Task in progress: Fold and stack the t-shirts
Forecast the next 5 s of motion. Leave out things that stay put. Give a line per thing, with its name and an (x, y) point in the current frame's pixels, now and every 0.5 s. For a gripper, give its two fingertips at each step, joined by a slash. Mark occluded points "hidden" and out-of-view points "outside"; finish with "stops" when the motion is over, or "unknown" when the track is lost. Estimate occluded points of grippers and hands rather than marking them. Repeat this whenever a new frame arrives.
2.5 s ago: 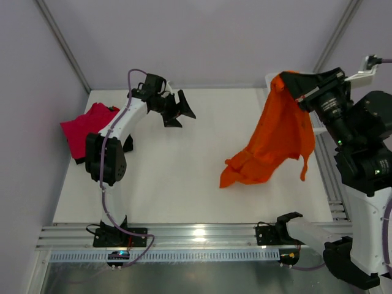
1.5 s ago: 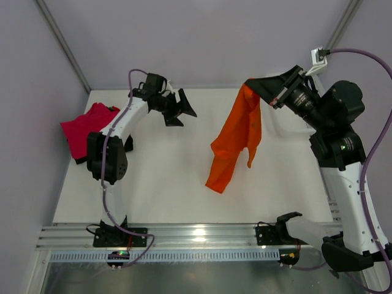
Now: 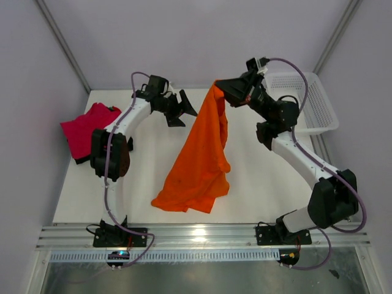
orange t-shirt: (198, 160) (204, 170) (204, 171) (205, 172) (205, 172) (205, 172) (206, 172) (208, 170) (211, 164) (199, 146) (185, 131)
robot's left gripper: (186, 125)/(198, 115) (183, 126)/(196, 117) (183, 162)/(200, 158) (167, 192)/(185, 193) (169, 203)/(187, 208) (177, 208)/(191, 214) (183, 212)/(183, 212) (189, 199)/(189, 199) (195, 152)/(195, 152) (156, 108)/(156, 108) (112, 97)/(112, 97)
robot's right gripper: (215, 82)/(215, 82) (239, 117)/(239, 117) (262, 129)/(262, 129) (260, 130)/(260, 130) (257, 132)/(257, 132) (257, 136)/(257, 136) (257, 137)/(257, 137) (256, 138)/(256, 138) (255, 138)/(255, 138) (258, 138)/(258, 138) (270, 131)/(270, 131)

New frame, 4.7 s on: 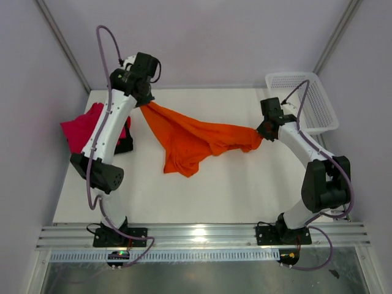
orange t-shirt: (192, 137) (181, 127) (179, 133) (176, 139) (175, 141) (175, 141) (175, 141) (175, 141) (175, 141) (177, 141) (182, 133)
robot's left gripper: (140, 103)/(140, 103) (112, 97)/(112, 97) (115, 105)/(115, 105) (131, 124)/(131, 124) (132, 128)/(132, 128) (132, 129)/(132, 129) (132, 129)/(132, 129) (132, 131)/(132, 131) (131, 132)/(131, 132) (131, 137)/(131, 137) (133, 130)/(133, 130)
robot's right gripper: (264, 134)/(264, 134) (268, 132)/(268, 132) (266, 134)/(273, 139) (222, 139)/(228, 138) (202, 147)/(208, 142) (192, 143)/(197, 137) (189, 149)/(193, 144) (185, 147)/(188, 141) (185, 148)/(188, 143) (192, 142)/(192, 142) (211, 100)/(211, 100)

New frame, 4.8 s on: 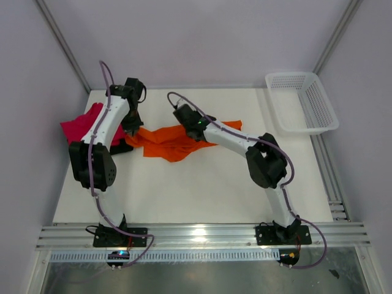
orange t-shirt: (180, 140) (186, 123) (193, 108) (218, 129) (206, 157) (197, 183) (194, 182) (193, 178) stops
robot's left gripper: (132, 135)/(132, 135) (131, 106)/(131, 106) (118, 85)/(118, 85) (97, 88)/(97, 88) (106, 88)/(106, 88) (148, 149)/(148, 149) (146, 126)/(146, 126) (136, 122)/(136, 122) (119, 133)/(135, 125) (118, 134)/(137, 123) (138, 166)/(158, 160)
robot's right gripper: (204, 124)/(204, 124) (223, 79)/(223, 79) (261, 66)/(261, 66) (347, 78)/(347, 78) (305, 76)/(305, 76) (229, 133)/(229, 133) (216, 138)/(216, 138) (219, 136)/(219, 136) (224, 133)/(232, 133) (233, 144)/(242, 144) (222, 155)/(231, 155)

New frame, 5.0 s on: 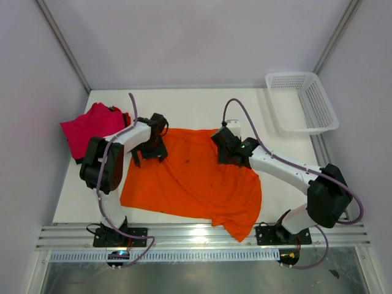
orange t-shirt: (192, 178) (192, 178) (192, 178) (192, 178) (193, 177) (194, 176) (195, 173) stops
robot's left gripper: (140, 167)/(159, 161) (144, 165)/(163, 161) (144, 165)/(163, 161) (144, 165)/(163, 161) (145, 164)/(164, 160) (145, 164)/(164, 160) (145, 164)/(164, 160) (145, 165)/(164, 160) (144, 163)/(163, 158) (146, 122)/(164, 112) (150, 141)/(162, 129)
robot's right gripper: (223, 158)/(231, 158) (224, 160)/(232, 162) (225, 152)/(233, 155) (228, 150)/(228, 150) (226, 142)/(226, 142) (235, 118)/(236, 118) (249, 113)/(249, 113) (251, 116)/(252, 116) (252, 115)/(252, 115) (252, 119)/(253, 119) (253, 121)/(253, 122)

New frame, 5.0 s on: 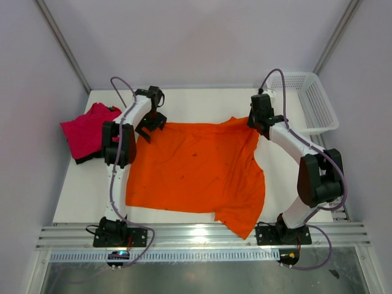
robot's left gripper: (149, 142)/(161, 130) (156, 125)/(166, 110) (150, 125)/(158, 110) (149, 127)/(157, 114) (151, 124)/(151, 123) (151, 124)/(151, 124) (151, 120)/(151, 120) (143, 128)/(143, 128) (139, 135)/(151, 131) (136, 136)/(147, 131) (141, 127)/(149, 119)
robot's right gripper: (253, 122)/(253, 122) (253, 125)/(253, 125) (253, 126)/(254, 126) (254, 127)/(255, 127) (255, 128)/(255, 128) (255, 128)/(255, 128) (255, 128)/(255, 128) (257, 131)/(257, 131) (257, 131)/(257, 131) (257, 134)/(257, 134) (257, 140)/(257, 140)

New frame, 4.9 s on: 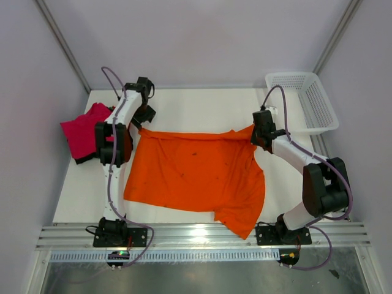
robot's left gripper: (140, 130)/(149, 122) (141, 125)/(149, 117) (138, 132)/(146, 123) (140, 135)/(145, 130) (143, 132)/(143, 132) (138, 116)/(138, 116) (136, 114)/(136, 114) (136, 130)/(136, 130) (133, 139)/(133, 139) (128, 140)/(128, 140) (128, 155)/(128, 155)
robot's right gripper: (257, 140)/(257, 140) (256, 140)/(257, 140) (255, 141)/(255, 141) (255, 141)/(255, 141) (255, 140)/(255, 141) (260, 124)/(260, 124) (265, 116)/(265, 116) (261, 136)/(261, 136) (264, 149)/(264, 149) (264, 150)/(264, 150) (263, 155)/(263, 155)

